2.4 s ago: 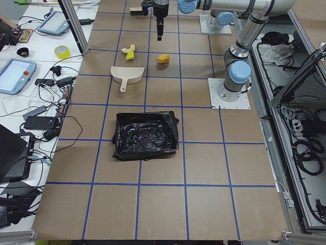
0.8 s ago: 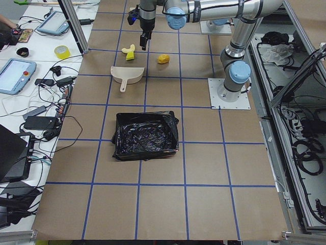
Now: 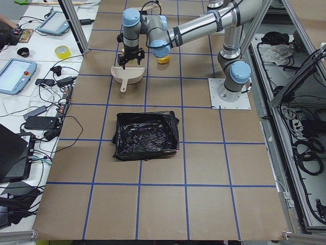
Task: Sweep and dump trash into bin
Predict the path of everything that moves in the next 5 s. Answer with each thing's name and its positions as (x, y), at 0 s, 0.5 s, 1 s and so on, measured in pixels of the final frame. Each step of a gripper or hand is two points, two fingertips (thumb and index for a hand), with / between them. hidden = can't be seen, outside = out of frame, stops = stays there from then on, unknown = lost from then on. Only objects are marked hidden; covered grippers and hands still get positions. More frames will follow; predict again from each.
hand brush with black bristles: (141, 11) (141, 11) (140, 9) (140, 8) (138, 12) (137, 19) (137, 35) (138, 45) hidden hidden hidden
robot's left gripper: (123, 70)/(137, 66) (116, 80)/(130, 80) (118, 86)/(132, 85) (120, 88)/(134, 87) (119, 85)/(132, 84) (120, 85)/(132, 84) (122, 87)/(132, 86) (126, 88)/(131, 87) stops
robot's right gripper: (158, 5)/outside (159, 10)/(157, 5) (158, 9)/(157, 7) (157, 5)/(157, 3) (155, 10)/(154, 7) (154, 23)/(154, 20) (154, 39)/(155, 36) (152, 51)/(152, 48) (150, 62)/(151, 60) (152, 65)/(153, 63) (155, 58)/(156, 56)

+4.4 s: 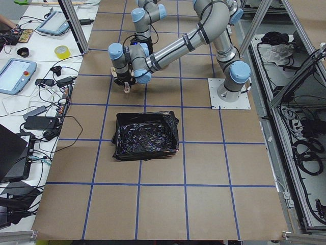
beige dustpan: (127, 76) (127, 76) (128, 76) (128, 75) (129, 75) (130, 75) (135, 75) (146, 77) (152, 76) (156, 76) (157, 76)
hand brush with black bristles: hidden hidden (135, 45) (133, 52) (131, 58) (131, 52) (137, 38) (147, 29) (160, 32) (169, 38) (169, 45)
small yellow sponge: hidden hidden hidden hidden hidden hidden hidden (151, 77) (156, 76) (160, 75) (161, 75)
robot's left gripper: (126, 88)/(131, 87) (126, 88)/(131, 88) (126, 88)/(131, 88) (127, 88)/(132, 87) (127, 87)/(132, 87) (129, 87)/(133, 86) (131, 87)/(135, 87) (142, 88)/(147, 88) (152, 87)/(156, 86) (154, 86)/(159, 86) (156, 87)/(160, 86)
robot's right gripper: (152, 66)/(152, 63) (155, 59)/(156, 57) (144, 46)/(143, 44) (138, 52)/(138, 49) (143, 59)/(143, 56) (151, 56)/(152, 54) (148, 40)/(148, 38) (161, 27)/(162, 24) (179, 29)/(180, 26) (187, 39)/(188, 37) (191, 49)/(192, 46)

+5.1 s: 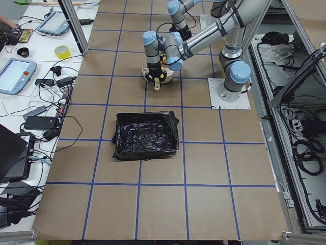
beige dustpan: (157, 76) (157, 76) (156, 76) (153, 77) (151, 78) (144, 82) (141, 94) (142, 111) (144, 120) (147, 129) (148, 132)
hand brush with black bristles: (170, 47) (162, 59) (157, 61) (155, 56) (152, 51) (142, 32) (137, 17) (137, 11) stops
orange-yellow potato-shaped toy: (164, 59) (153, 67) (147, 71) (145, 72) (142, 74) (134, 80) (131, 93) (134, 110) (138, 115) (141, 120) (144, 124)
curved pale yellow food piece: hidden hidden hidden hidden hidden hidden (143, 95) (146, 112) (149, 118) (151, 124) (152, 129)
small yellow sponge: (161, 76) (161, 76) hidden hidden hidden hidden hidden (150, 108) (154, 113) (158, 119) (161, 123)
robot's left gripper: (156, 87)/(161, 87) (156, 87)/(160, 87) (155, 87)/(160, 87) (154, 89)/(158, 88) (152, 91)/(157, 90) (148, 96)/(153, 95) (152, 108)/(158, 105) (164, 134)/(169, 130) (167, 155)/(174, 152) (155, 153)/(163, 152) (149, 142)/(157, 141)
robot's right gripper: (189, 52)/(190, 50) (180, 63)/(181, 61) (177, 66)/(177, 64) (176, 61)/(176, 59) (171, 52)/(171, 50) (158, 31)/(159, 28) (154, 17)/(154, 15) (152, 11)/(153, 9) stops

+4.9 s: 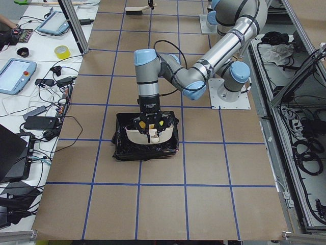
beige dustpan: (149, 135) (146, 123) (142, 111) (138, 96) (133, 80) (129, 73) (126, 71) (122, 71) (119, 71) (117, 71) (115, 71)
curved pale yellow food piece: (152, 128) (152, 132) (151, 135) stops
person's hand: (17, 27)/(18, 29) (17, 27)/(18, 29) (17, 27)/(18, 29) (22, 25)/(22, 28) (28, 22)/(27, 27) stops
robot's left gripper: (150, 143)/(158, 142) (146, 137)/(154, 136) (138, 124)/(145, 125) (134, 109)/(141, 110) (129, 95)/(136, 95) (126, 93)/(132, 93) (125, 91)/(130, 91) (123, 88)/(128, 88) (119, 90)/(125, 90) (116, 89)/(121, 89) (115, 90)/(120, 90)
robot's right gripper: (153, 9)/(153, 8) (153, 10)/(153, 7) (153, 11)/(153, 6) (150, 3)/outside outside outside outside (152, 3)/outside (153, 3)/outside outside outside

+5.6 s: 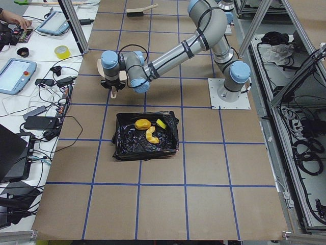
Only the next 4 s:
beige dustpan: (113, 71) (115, 72) (118, 72) (121, 73) (124, 74) stops
person's hand: (31, 23)/(27, 29) (31, 23)/(28, 28) (32, 22)/(29, 28) (33, 21)/(30, 27) (30, 22)/(28, 27) (24, 24)/(23, 28) (18, 26)/(18, 29) stops
robot's left gripper: (112, 90)/(117, 91) (114, 89)/(119, 90) (115, 89)/(120, 89) (120, 88)/(125, 88) (121, 84)/(130, 84) (122, 76)/(133, 76) (129, 61)/(140, 58) (138, 54)/(149, 46) (145, 50)/(152, 39)

